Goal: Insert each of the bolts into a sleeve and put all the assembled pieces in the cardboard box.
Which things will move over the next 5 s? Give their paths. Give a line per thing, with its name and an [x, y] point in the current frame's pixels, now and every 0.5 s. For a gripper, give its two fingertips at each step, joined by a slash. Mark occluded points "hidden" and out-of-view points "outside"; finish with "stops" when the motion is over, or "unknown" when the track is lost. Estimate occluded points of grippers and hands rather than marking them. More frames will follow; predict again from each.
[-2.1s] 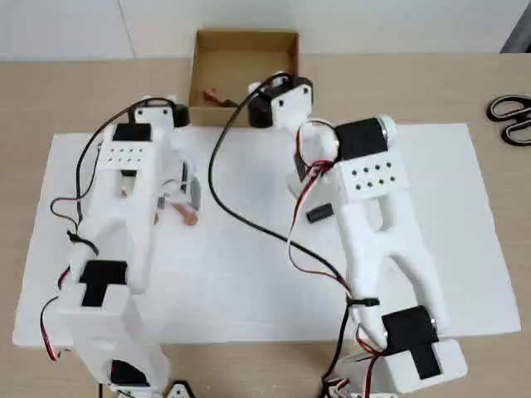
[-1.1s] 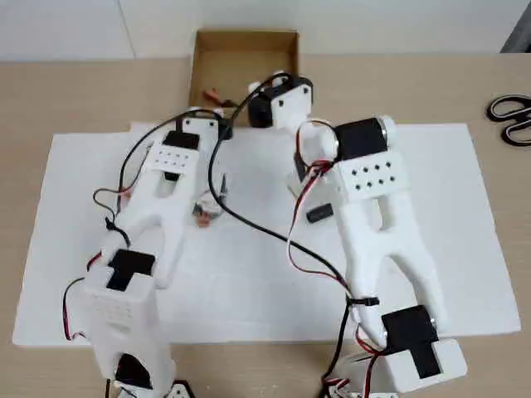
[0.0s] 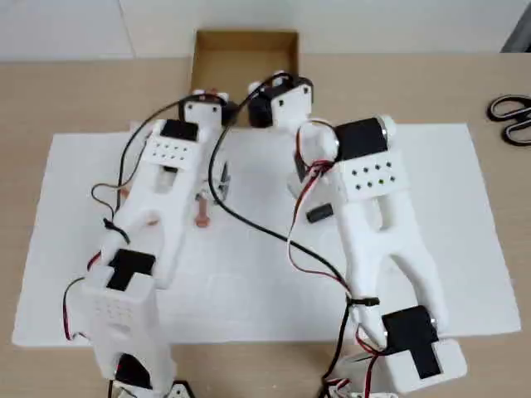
copper-colored bolt: [203, 200] [202, 200] [199, 197] [190, 172] [192, 179] [201, 194] stops
left gripper: [197, 201]/[211, 202] [195, 206]/[209, 207] [192, 202]/[206, 205] [179, 173]/[187, 182] [180, 175]/[183, 186] [188, 189]/[190, 198] [180, 156]/[191, 167] [166, 124]/[188, 120] [160, 162]/[185, 145] [173, 195]/[195, 178] [181, 204]/[197, 186]
right gripper: [305, 180]/[322, 173] [305, 180]/[322, 173] [305, 180]/[322, 173] [341, 172]/[358, 166] [362, 164]/[381, 158] [366, 163]/[384, 155] stops

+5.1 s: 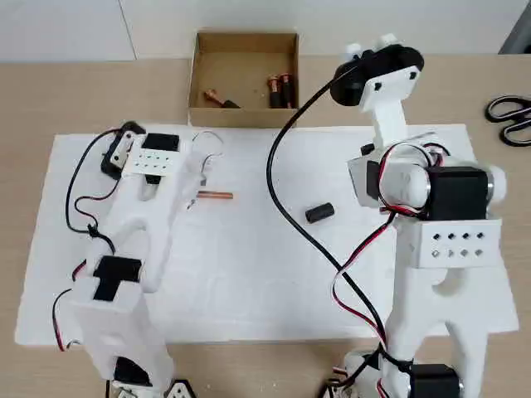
copper-colored bolt: [204, 195] [202, 197] [192, 190] [178, 148] [199, 140] [228, 160] [264, 151] [275, 135] [263, 159] [275, 176] [276, 181]
black sleeve: [371, 153] [371, 153] [371, 153] [371, 153] hidden hidden [321, 207] [305, 219] [295, 224] [289, 227] [288, 227]
left gripper: [182, 206]/[197, 187] [183, 200]/[192, 189] [176, 184]/[185, 175] [163, 134]/[174, 128] [184, 121]/[197, 116] [218, 141]/[231, 137] [254, 130]/[270, 128] [262, 114]/[281, 111] [248, 142]/[267, 139] [263, 161]/[281, 160] [265, 166]/[283, 165]
right gripper: [367, 163]/[385, 154] [367, 163]/[385, 154] [367, 163]/[385, 154] [364, 167]/[382, 159] [348, 192]/[370, 182] [328, 198]/[349, 190] [308, 210]/[330, 203] [292, 221]/[314, 214] [284, 227]/[304, 219] [278, 232]/[298, 222] [277, 233]/[297, 222]

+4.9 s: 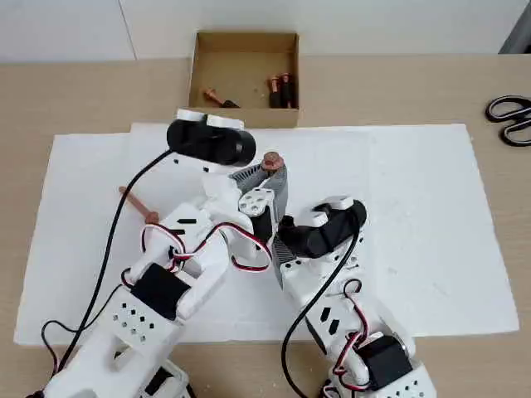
copper-colored bolt: [276, 181] [277, 180] [280, 185] [284, 192] [284, 203] [285, 206] [287, 207] [286, 214] [287, 227] [287, 230] [303, 190]
black sleeve: [288, 227] [288, 227] [289, 228] [289, 229] [290, 230] [290, 231] [290, 232] [289, 232] [288, 232] [287, 232] [303, 193]
left gripper: [265, 166]/[283, 165] [265, 165]/[284, 164] [269, 170]/[287, 170] [273, 177]/[293, 178] [272, 189]/[291, 192] [275, 193]/[294, 197] [278, 196]/[296, 200] [276, 205]/[295, 208] [269, 215]/[298, 217] [194, 184]/[254, 180] [112, 211]/[168, 208]
right gripper: [277, 233]/[297, 222] [277, 233]/[297, 222] [278, 234]/[298, 223] [279, 234]/[299, 223] [279, 235]/[299, 224] [279, 235]/[299, 224] [279, 235]/[299, 225] [278, 235]/[298, 225] [277, 235]/[297, 225] [276, 234]/[296, 225] [292, 197]/[312, 188]

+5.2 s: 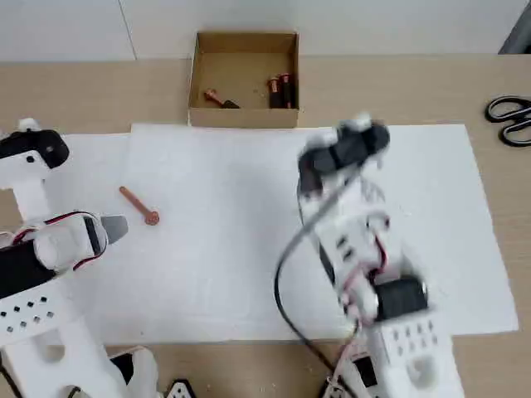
copper-colored bolt: [310, 171] [276, 74] [258, 77] [257, 90] stops
black sleeve: [310, 174] [277, 79] [259, 83] [258, 97] stops
right gripper: [300, 178]/[319, 169] [267, 82]/[286, 75] [250, 84]/[268, 78] [250, 91]/[272, 85] [268, 78]/[294, 72] [302, 95]/[329, 91] [317, 143]/[346, 144] [307, 168]/[336, 178] [305, 192]/[332, 206] [307, 207]/[331, 221] [310, 212]/[330, 224]

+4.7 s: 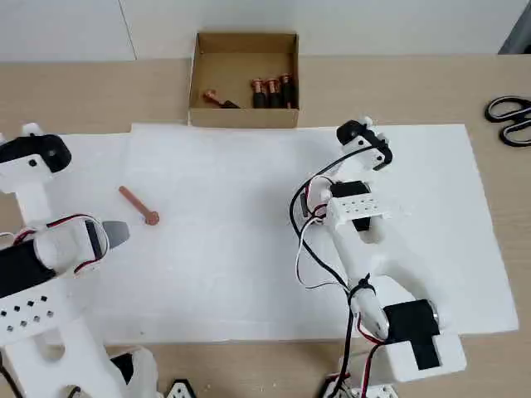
black sleeve: hidden hidden hidden hidden [335, 208] [334, 213] [334, 217] [335, 218] [336, 215] [339, 200] [339, 223]
left gripper: [75, 230]/[128, 228] [75, 230]/[128, 228] [75, 230]/[128, 228] [75, 230]/[128, 228] [75, 230]/[128, 228] [75, 230]/[128, 228] [75, 230]/[128, 228] [75, 230]/[128, 228] [75, 230]/[128, 229] [78, 232]/[132, 233] [95, 218]/[139, 207]
right gripper: [309, 211]/[330, 225] [310, 213]/[329, 224] [319, 210]/[336, 217] [331, 206]/[349, 205] [329, 206]/[347, 204] [325, 212]/[343, 209] [324, 216]/[343, 213] [325, 217]/[343, 215] [327, 215]/[345, 212] [329, 200]/[348, 197] [329, 224]/[348, 220]

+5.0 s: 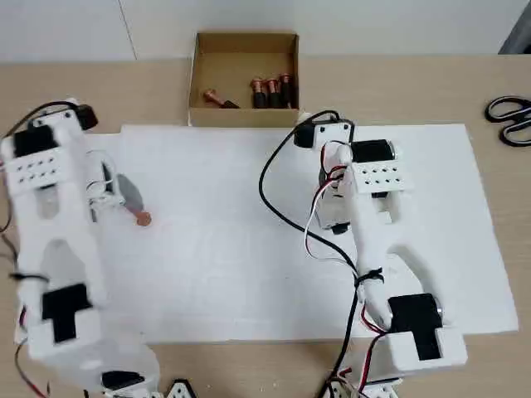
copper-colored bolt: [131, 207] [131, 207] [128, 205] [135, 193] [146, 178] [159, 187] [173, 211] [183, 218] [193, 224] stops
left gripper: [95, 218]/[139, 207] [112, 214]/[141, 206] [122, 210]/[135, 206] [127, 197]/[139, 197] [134, 178]/[141, 187] [146, 184]/[150, 196] [160, 207]/[162, 218] [170, 213]/[172, 224] [173, 209]/[177, 221] [149, 166]/[164, 176] [98, 164]/[123, 168]

